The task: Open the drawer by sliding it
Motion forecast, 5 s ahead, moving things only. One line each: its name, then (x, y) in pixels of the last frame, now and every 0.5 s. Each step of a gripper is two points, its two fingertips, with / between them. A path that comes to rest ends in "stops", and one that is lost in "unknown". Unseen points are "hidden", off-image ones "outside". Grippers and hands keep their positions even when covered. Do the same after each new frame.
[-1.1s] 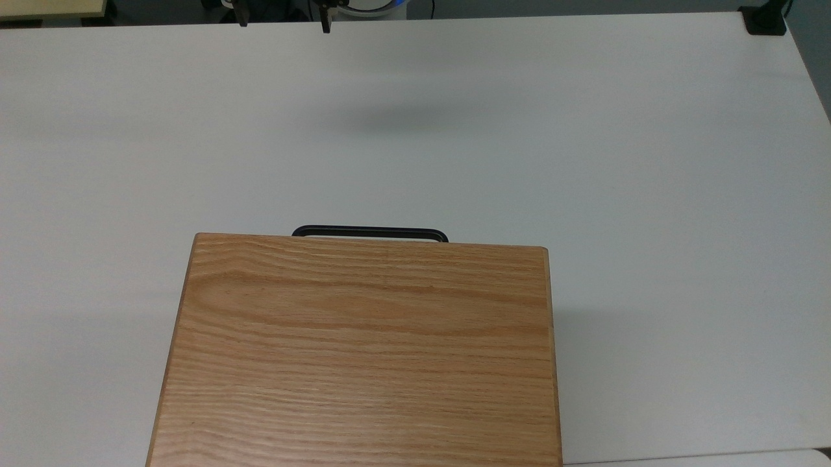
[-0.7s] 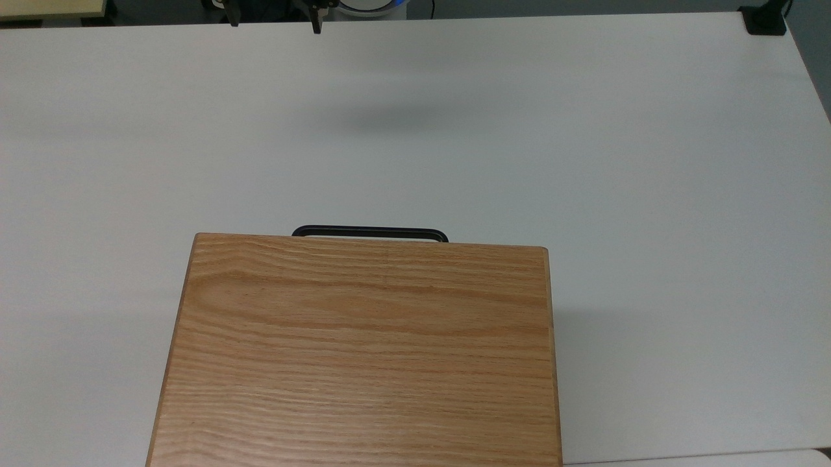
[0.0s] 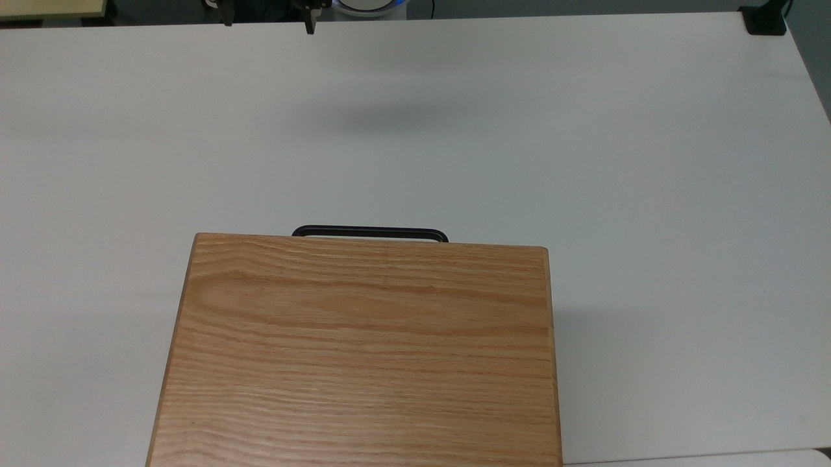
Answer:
wooden drawer with black handle: (366, 341) (366, 341) (366, 341) (366, 341) (366, 341) (366, 341) (366, 341) (366, 341) (366, 338) (367, 315) (367, 315)
gripper: (236, 23)/(309, 30) (237, 25)/(310, 32) (234, 34)/(306, 45) (254, 52)/(306, 78) (305, 101)/(315, 137) (352, 169)/(357, 195) (381, 205)/(386, 229) (384, 238)/(387, 253) (384, 246)/(385, 254) (380, 191)/(381, 198) (378, 144)/(380, 149)

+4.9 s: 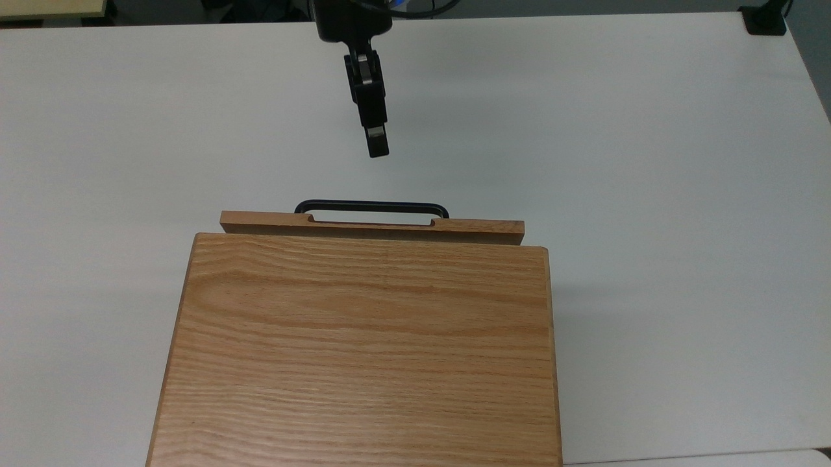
wooden drawer with black handle: (367, 315) (367, 315) (367, 324) (366, 322) (368, 278) (372, 222) (375, 184) stops
gripper: (379, 149)/(380, 155) (371, 149)/(372, 155) (373, 223)/(375, 231) (372, 228)/(374, 234) (373, 188)/(374, 193) (377, 132)/(379, 138) (381, 90)/(384, 96) (381, 43)/(402, 62) outside (293, 25)/(365, 31) (273, 21)/(346, 28)

